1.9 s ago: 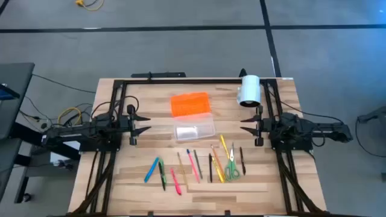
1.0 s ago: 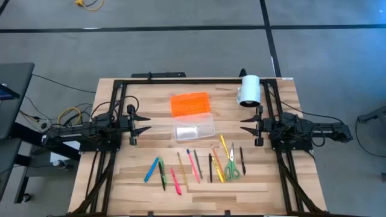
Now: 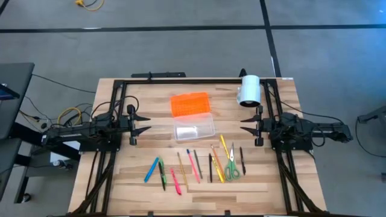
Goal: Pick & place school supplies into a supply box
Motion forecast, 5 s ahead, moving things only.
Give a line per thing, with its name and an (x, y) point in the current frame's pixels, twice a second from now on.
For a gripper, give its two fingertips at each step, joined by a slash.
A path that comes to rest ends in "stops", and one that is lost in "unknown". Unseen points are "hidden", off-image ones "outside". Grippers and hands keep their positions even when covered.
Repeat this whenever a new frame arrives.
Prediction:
robot's left gripper: (151, 120)/(152, 127) (151, 120)/(152, 127) (151, 120)/(152, 127) (151, 120)/(152, 127) (151, 120)/(152, 127) (151, 120)/(152, 126) (151, 121)/(151, 127) (151, 117)/(151, 122) (151, 117)/(152, 122) (140, 116)/(140, 124) (139, 114)/(138, 122)
robot's right gripper: (240, 127)/(240, 122) (240, 127)/(240, 122) (240, 127)/(240, 122) (240, 127)/(240, 122) (240, 127)/(240, 122) (240, 127)/(240, 122) (241, 126)/(241, 121) (241, 124)/(241, 119) (241, 118)/(242, 113) (241, 116)/(242, 111) (249, 111)/(250, 106)

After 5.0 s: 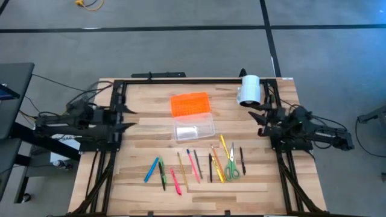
robot's left gripper: (139, 114)/(138, 122) (159, 124)/(158, 132) (162, 129)/(163, 136) (163, 153)/(164, 160) (152, 160)/(155, 166) (151, 165)/(154, 170) (151, 165)/(154, 170) (151, 165)/(154, 170) (148, 164)/(151, 168) stops
robot's right gripper: (249, 111)/(250, 106) (247, 116)/(247, 110) (222, 123)/(222, 117) (218, 134)/(219, 128) (213, 141)/(213, 135) (213, 154)/(212, 148) (215, 158)/(214, 152) (215, 158)/(215, 152) (215, 157)/(214, 151) (216, 156)/(216, 150) (226, 154)/(227, 149)

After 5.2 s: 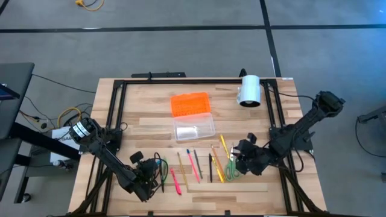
blue marker: (152, 171) (152, 171) (153, 171) (150, 171) (156, 157) (186, 135) (191, 126) (189, 128) stops
robot's left gripper: (150, 165)/(151, 167) (150, 167)/(150, 169) (149, 167)/(150, 169) (149, 168)/(149, 169) (158, 153)/(159, 155) (186, 134)/(187, 136) (191, 124)/(192, 125) (191, 122)/(192, 126) (192, 137)/(192, 142) (187, 150)/(187, 156) (179, 161)/(180, 167)
robot's right gripper: (232, 153)/(233, 149) (239, 157)/(242, 153) (242, 160)/(244, 157) (241, 160)/(244, 157) (240, 159)/(243, 155) (240, 158)/(243, 154) (240, 156)/(243, 152) (240, 155)/(242, 151) (240, 158)/(243, 155) (241, 160)/(244, 157) (244, 162)/(246, 159)

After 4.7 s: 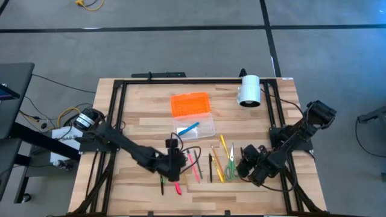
robot's left gripper: (185, 155)/(185, 161) (170, 160)/(172, 166) (160, 159)/(162, 165) (159, 157)/(161, 163) stops

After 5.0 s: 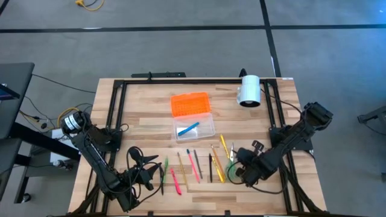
black pen with grip: (244, 157) (217, 149) (200, 128) (197, 132) (196, 134) stops
robot's left gripper: (159, 156)/(162, 162) (159, 156)/(161, 162) (159, 156)/(161, 161) (158, 153)/(160, 159) (157, 153)/(160, 158) (157, 154)/(160, 160) (159, 165)/(161, 171) (162, 170)/(164, 176) (161, 171)/(162, 177) (159, 173)/(160, 179) (156, 175)/(158, 180)
robot's right gripper: (242, 157)/(242, 157) (214, 148)/(215, 147) (198, 129)/(198, 128) (196, 124)/(196, 123) (194, 125)/(195, 122) (197, 135)/(198, 130) (214, 147)/(217, 143) stops

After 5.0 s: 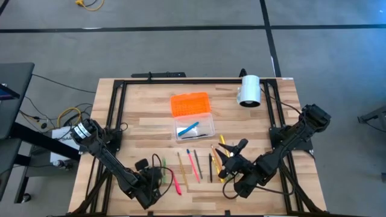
robot's left gripper: (156, 175)/(158, 180) (158, 175)/(160, 181) (156, 176)/(158, 181) (152, 174)/(154, 179) (148, 175)/(150, 181) (146, 178)/(147, 181) (147, 177)/(148, 179) (149, 175)/(149, 177) (150, 176)/(150, 177) (150, 175)/(150, 177) (150, 169)/(150, 171)

